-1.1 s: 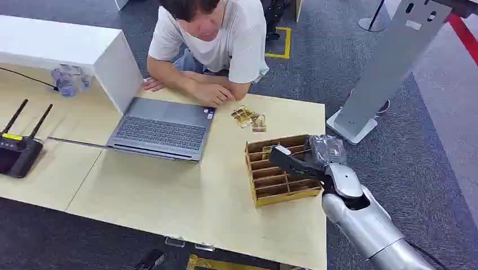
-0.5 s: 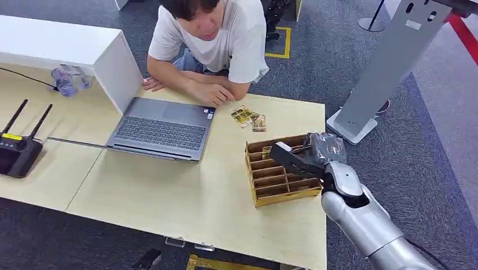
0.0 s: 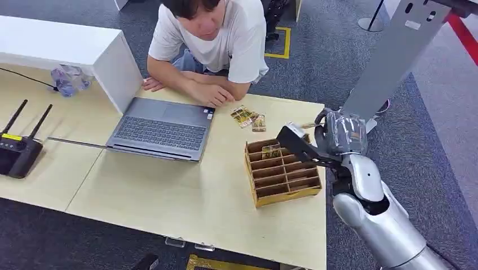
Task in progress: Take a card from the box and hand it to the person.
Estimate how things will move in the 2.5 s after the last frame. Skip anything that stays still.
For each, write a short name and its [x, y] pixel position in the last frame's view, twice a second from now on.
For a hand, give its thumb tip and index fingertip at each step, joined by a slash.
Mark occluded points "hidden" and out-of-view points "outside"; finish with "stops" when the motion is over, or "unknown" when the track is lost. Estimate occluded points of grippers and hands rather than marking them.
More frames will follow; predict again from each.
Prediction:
small yellow card: [303, 126] [300, 119] [290, 121] [272, 126] [256, 123] [243, 116]
five-fingered robot hand: [314, 128]/[316, 122] [313, 124]/[310, 116] [302, 126]/[301, 118] [287, 135]/[289, 122] [283, 158]/[295, 130] [295, 200]/[320, 157]
human hand on the right: [228, 93]/[234, 100] [241, 102]/[248, 122] [268, 108]/[276, 125] [263, 119]/[272, 120] [250, 115]/[257, 118] [240, 107]/[244, 112]

